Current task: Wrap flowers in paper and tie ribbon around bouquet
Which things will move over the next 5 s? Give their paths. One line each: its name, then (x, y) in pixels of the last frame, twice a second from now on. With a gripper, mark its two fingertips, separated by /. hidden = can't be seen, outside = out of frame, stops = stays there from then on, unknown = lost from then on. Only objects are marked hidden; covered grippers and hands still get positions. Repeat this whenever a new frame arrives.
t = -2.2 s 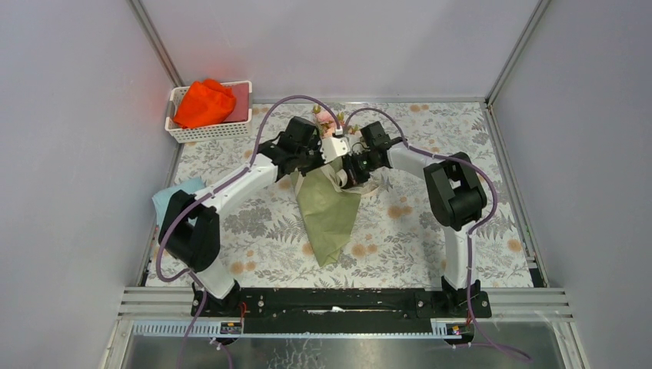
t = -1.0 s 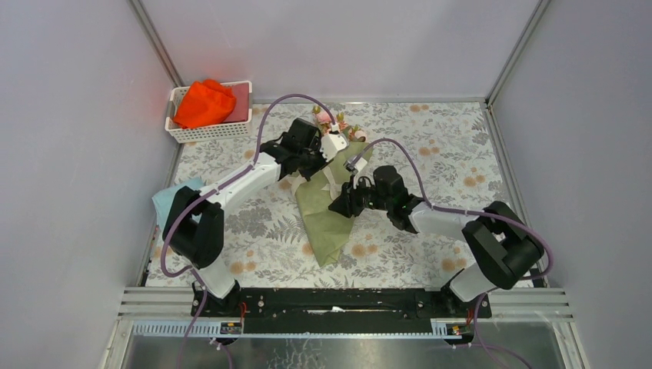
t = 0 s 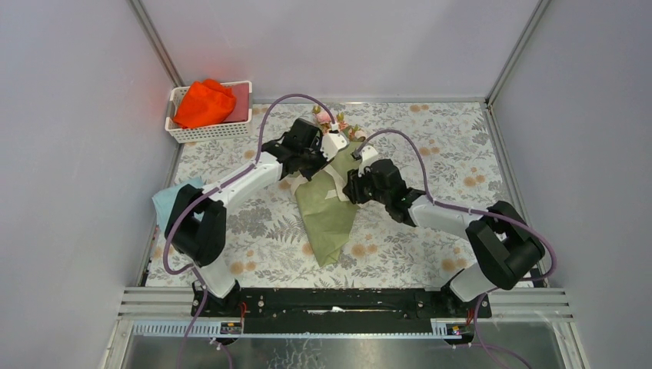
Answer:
robot's left gripper: (319, 170)/(319, 170) (319, 169)/(319, 169) (319, 169)/(319, 169) (319, 170)/(319, 170) (319, 170)/(319, 170) (314, 170)/(324, 190) (277, 168)/(284, 175) (271, 174)/(280, 190) (279, 168)/(283, 185) (283, 181)/(283, 181) (269, 159)/(269, 159)
robot's right gripper: (343, 190)/(350, 187) (335, 205)/(343, 199) (336, 196)/(343, 191) (339, 197)/(346, 192) (332, 197)/(336, 195) (338, 197)/(338, 197) (340, 195)/(340, 195) (340, 197)/(340, 197) (340, 197)/(340, 197) (336, 199)/(336, 199) (344, 184)/(344, 184)

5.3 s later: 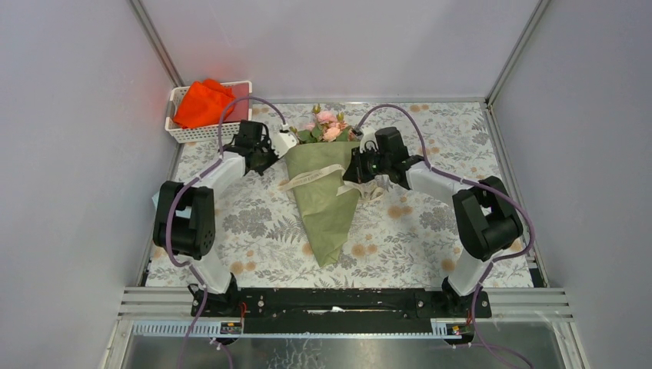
robot's left gripper: (269, 163)/(269, 163) (297, 169)/(303, 178) (305, 176)/(305, 176) (325, 197)/(325, 197) (321, 177)/(327, 200) (336, 166)/(341, 180) (336, 164)/(336, 164) stops
robot's right gripper: (344, 177)/(344, 177) (345, 178)/(345, 178) (345, 178)/(345, 178) (348, 170)/(348, 170) (349, 169)/(349, 169) (348, 168)/(348, 168) (358, 163)/(362, 163) (363, 167)/(371, 165) (370, 158)/(380, 155) (366, 169)/(366, 169) (371, 162)/(371, 162)

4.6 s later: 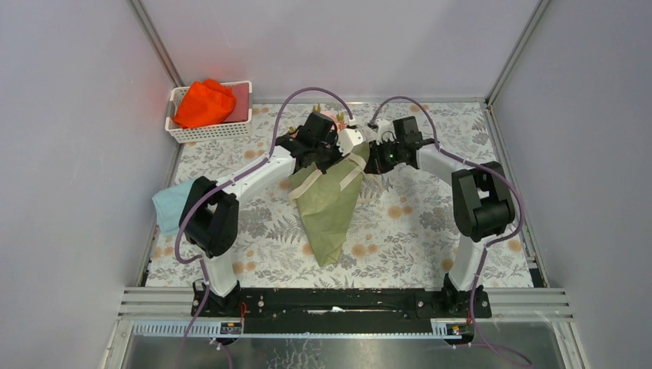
robot's left gripper: (335, 162)/(335, 162) (334, 161)/(334, 161) (333, 159)/(333, 159) (332, 161)/(332, 161) (332, 162)/(332, 162) (332, 162)/(332, 162) (323, 154)/(332, 169) (286, 156)/(295, 167) (291, 174)/(296, 179) (289, 170)/(300, 183) (286, 180)/(293, 187)
robot's right gripper: (365, 171)/(365, 171) (372, 153)/(372, 153) (374, 155)/(374, 155) (380, 169)/(389, 167) (359, 175)/(368, 171) (357, 172)/(357, 172) (356, 177)/(356, 177) (355, 184)/(355, 184) stops

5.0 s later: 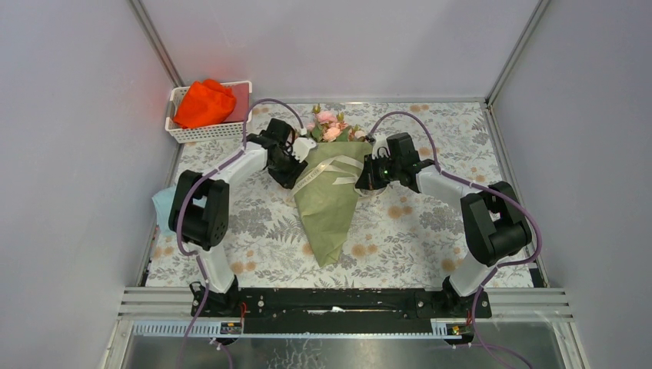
cream ribbon: (333, 172) (336, 176) (338, 180) (340, 183) (336, 185) (334, 186) (331, 184) (323, 179) (318, 178) (321, 177) (337, 187)
robot's left gripper: (286, 180)/(292, 187) (298, 193)/(298, 193) (311, 220)/(313, 230) (299, 194)/(304, 215) (295, 195)/(301, 202) (301, 205)/(304, 209) (299, 202)/(299, 202) (270, 165)/(270, 165) (243, 149)/(243, 149) (234, 150)/(234, 150) (224, 156)/(224, 156)
robot's right gripper: (356, 186)/(356, 186) (357, 188)/(357, 188) (357, 189)/(357, 189) (356, 190)/(356, 190) (357, 190)/(357, 190) (357, 190)/(357, 190) (358, 192)/(358, 192) (368, 190)/(368, 190) (370, 188)/(370, 188) (362, 174)/(362, 174) (401, 172)/(401, 172)

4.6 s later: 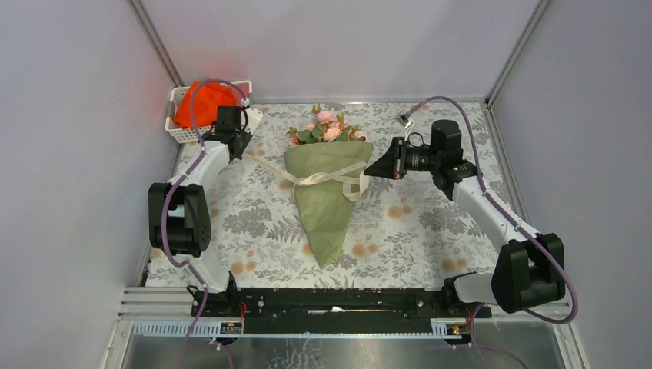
pink bouquet in green paper: (328, 183) (329, 183) (328, 183) (328, 183) (328, 183) (328, 183) (327, 183) (326, 166) (319, 153) (316, 165) (316, 167)
cream ribbon: (323, 177) (342, 191) (336, 195) (335, 197) (336, 198) (335, 192) (329, 184) (328, 171) (331, 172) (323, 180) (328, 186)
robot's left gripper: (232, 149)/(232, 149) (211, 158)/(211, 158) (212, 168)/(219, 172) (285, 168)/(290, 185) (290, 180)/(293, 193) (284, 182)/(284, 182) (271, 162)/(271, 162) (283, 157)/(283, 157) (208, 191)/(208, 191) (202, 183)/(202, 183) (263, 151)/(263, 151)
robot's right gripper: (366, 171)/(366, 171) (420, 186)/(420, 186) (406, 182)/(406, 182) (383, 179)/(383, 179) (382, 180)/(382, 180) (384, 168)/(384, 168) (396, 144)/(396, 144) (380, 136)/(380, 136) (469, 175)/(469, 175) (461, 173)/(461, 173) (347, 168)/(347, 168)

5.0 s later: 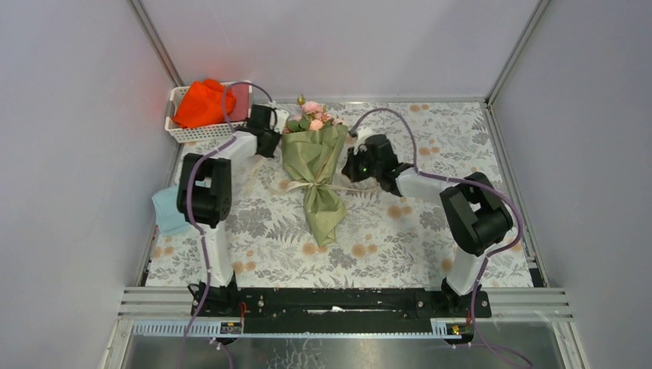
pink bouquet in green paper: (316, 167) (323, 171) (329, 173) (329, 173) (329, 173) (328, 173) (328, 173) (326, 173) stops
cream ribbon: (328, 187) (328, 189) (329, 191) (333, 196) (330, 194) (331, 195) (320, 202) (331, 205) (340, 205) (342, 205) (348, 204)
robot's left gripper: (266, 152)/(266, 152) (292, 157)/(292, 157) (262, 122)/(262, 122) (271, 149)/(271, 149) (263, 151)/(263, 151) (254, 155)/(254, 155) (237, 198)/(259, 217) (278, 188)/(290, 204) (297, 180)/(313, 190) (311, 182)/(316, 184) (312, 180)/(312, 180)
robot's right gripper: (344, 171)/(344, 171) (337, 203)/(337, 203) (391, 180)/(407, 179) (325, 185)/(339, 159) (292, 198)/(296, 179) (295, 180)/(295, 180) (303, 174)/(303, 174) (301, 180)/(301, 180) (303, 174)/(303, 174) (302, 175)/(302, 175) (326, 170)/(338, 166)

